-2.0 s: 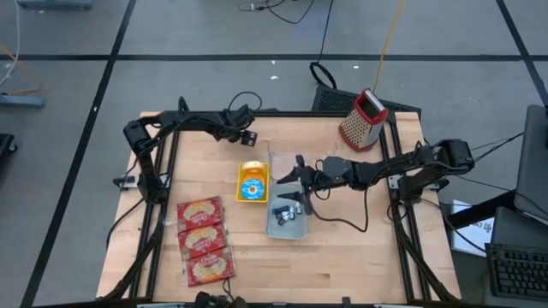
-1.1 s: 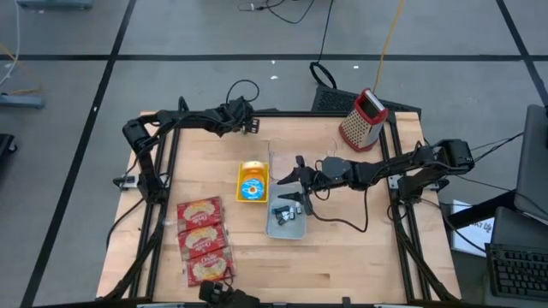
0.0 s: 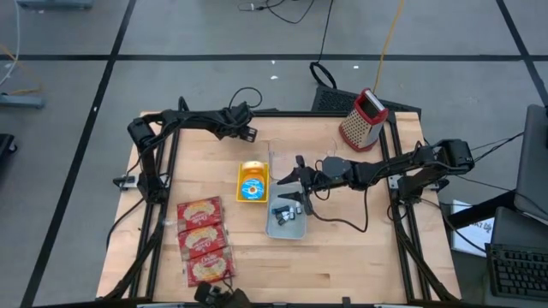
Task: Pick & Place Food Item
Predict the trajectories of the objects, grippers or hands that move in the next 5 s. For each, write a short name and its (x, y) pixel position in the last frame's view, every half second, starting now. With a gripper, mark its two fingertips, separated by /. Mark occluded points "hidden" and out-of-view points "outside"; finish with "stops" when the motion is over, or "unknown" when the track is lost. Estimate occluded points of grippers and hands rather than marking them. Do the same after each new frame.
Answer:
small silver cylinder: hidden hidden hidden (266, 159) (276, 181) (277, 180) (277, 180) (277, 180) (283, 191) (288, 202) (290, 208)
robot's left gripper: (234, 128)/(243, 131) (239, 130)/(242, 131) (240, 125)/(243, 127) (267, 163)/(267, 168) (275, 179)/(275, 184) (276, 179)/(275, 183) (276, 178)/(275, 183) (276, 168)/(277, 183) (276, 162)/(277, 181) (276, 163)/(278, 181) (258, 188)/(262, 202)
robot's right gripper: (278, 195)/(276, 184) (278, 195)/(276, 184) (278, 193)/(277, 182) (277, 184)/(277, 173) (276, 186)/(275, 171) (275, 182)/(275, 174) (275, 180)/(275, 177) (276, 182)/(276, 180) (279, 199)/(279, 197) (288, 207)/(288, 204) (292, 214)/(292, 202)

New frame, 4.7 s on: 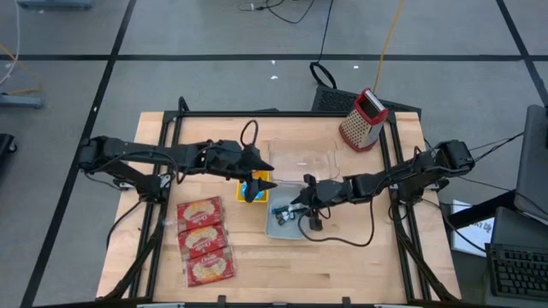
red popcorn packet: (200, 213) (200, 213) (200, 213) (200, 213) (200, 212) (205, 209) (209, 207) (217, 204) (240, 197) (250, 198) (259, 198)
robot's left gripper: (275, 169)/(277, 185) (232, 195)/(240, 207) (189, 224)/(201, 229) (170, 225)/(182, 231) (174, 219)/(183, 228) (182, 215)/(189, 224) (190, 220)/(190, 220) (198, 207)/(198, 207) (215, 197)/(215, 198) (231, 195)/(231, 195) (239, 187)/(239, 187)
robot's right gripper: (290, 210)/(290, 204) (292, 216)/(292, 202) (289, 217)/(286, 202) (283, 214)/(278, 198) (281, 207)/(277, 191) (281, 204)/(277, 188) (281, 204)/(277, 188) (279, 199)/(277, 183) (275, 201)/(273, 186) (274, 201)/(275, 187) (276, 205)/(277, 195)

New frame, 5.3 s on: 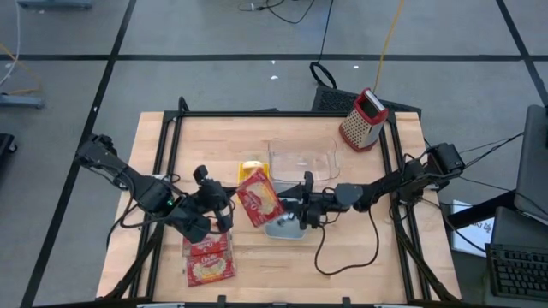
red popcorn packet: (259, 198) (263, 215) (266, 214) (266, 210) (270, 208) (272, 209) (271, 206) (271, 203) (280, 187) (296, 173) (297, 166)
robot's left gripper: (240, 189)/(240, 189) (248, 205)/(248, 205) (254, 197)/(254, 197) (256, 197)/(256, 197) (259, 194)/(259, 194) (266, 194)/(266, 194) (268, 192)/(268, 192) (270, 189)/(270, 190) (265, 174)/(265, 175) (263, 166)/(263, 166) (264, 168)/(264, 170)
robot's right gripper: (276, 204)/(276, 196) (278, 192)/(277, 182) (281, 199)/(276, 186) (284, 195)/(278, 182) (284, 202)/(278, 189) (282, 204)/(279, 195) (282, 202)/(282, 201) (283, 207)/(283, 207) (293, 174)/(293, 174) (296, 161)/(296, 161) (298, 146)/(298, 146)

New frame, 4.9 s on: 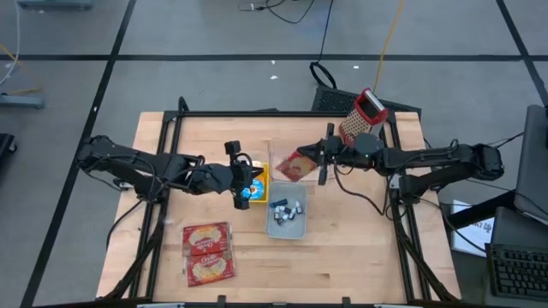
red popcorn packet: (296, 166) (301, 165) (311, 168) (305, 168) (302, 169) stops
robot's left gripper: (264, 168)/(264, 170) (260, 169)/(260, 171) (260, 168)/(260, 170) (260, 161)/(260, 162) (260, 161)/(260, 162) (259, 161)/(260, 163) (243, 185)/(244, 187) (213, 218)/(214, 219) (188, 249)/(189, 249) (192, 251)/(193, 252) (190, 252)/(196, 256)
robot's right gripper: (297, 148)/(297, 148) (302, 148)/(302, 148) (319, 159)/(319, 159) (311, 164)/(311, 164) (298, 169)/(298, 167) (299, 168)/(300, 155) (312, 182)/(310, 170) (318, 196)/(314, 184) (320, 205)/(315, 192) (318, 214)/(312, 201) (319, 217)/(313, 204)

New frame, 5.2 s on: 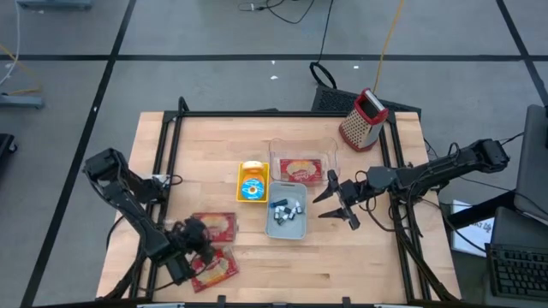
red popcorn packet: (213, 227) (209, 227) (209, 227) (206, 227) (205, 227) (204, 227) (209, 224) (223, 218) (242, 210) (256, 197) (270, 183)
robot's left gripper: (204, 237)/(210, 241) (190, 229)/(195, 236) (196, 235)/(200, 243) (181, 243)/(185, 251) (179, 237)/(182, 246) (184, 238)/(186, 244) (188, 235)/(188, 235) (208, 214)/(208, 214) (228, 204)/(228, 204) (239, 204)/(239, 204) (259, 170)/(259, 170)
robot's right gripper: (318, 216)/(313, 203) (316, 213)/(312, 201) (317, 213)/(312, 201) (317, 214)/(312, 201) (317, 214)/(312, 201) (317, 214)/(312, 201) (317, 213)/(312, 201) (314, 209)/(310, 196) (299, 219)/(295, 206) (288, 231)/(284, 216) (283, 219)/(287, 204)

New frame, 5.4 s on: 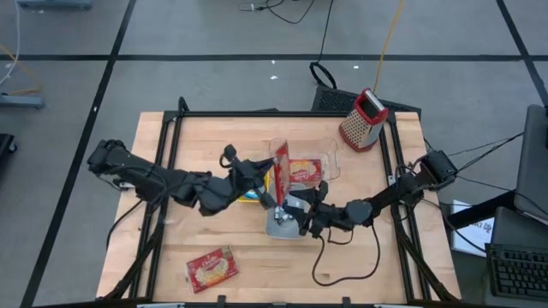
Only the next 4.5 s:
red popcorn packet: (282, 172) (286, 165) (290, 164) (294, 186) (300, 217) (289, 243) (278, 247) (276, 242) (279, 240) (282, 240)
robot's left gripper: (276, 158)/(276, 158) (285, 151)/(285, 151) (287, 149)/(287, 149) (287, 184)/(287, 184) (282, 211)/(282, 211) (283, 231)/(283, 231) (280, 242)/(280, 242) (282, 237)/(282, 237) (284, 232)/(284, 232) (285, 230)/(285, 230)
robot's right gripper: (283, 208)/(288, 195) (281, 190)/(289, 177) (282, 186)/(289, 176) (292, 191)/(299, 181) (310, 233)/(306, 220) (319, 244)/(313, 233) (312, 235)/(304, 224) (300, 242)/(288, 225) (299, 247)/(289, 234) (293, 240)/(291, 236)

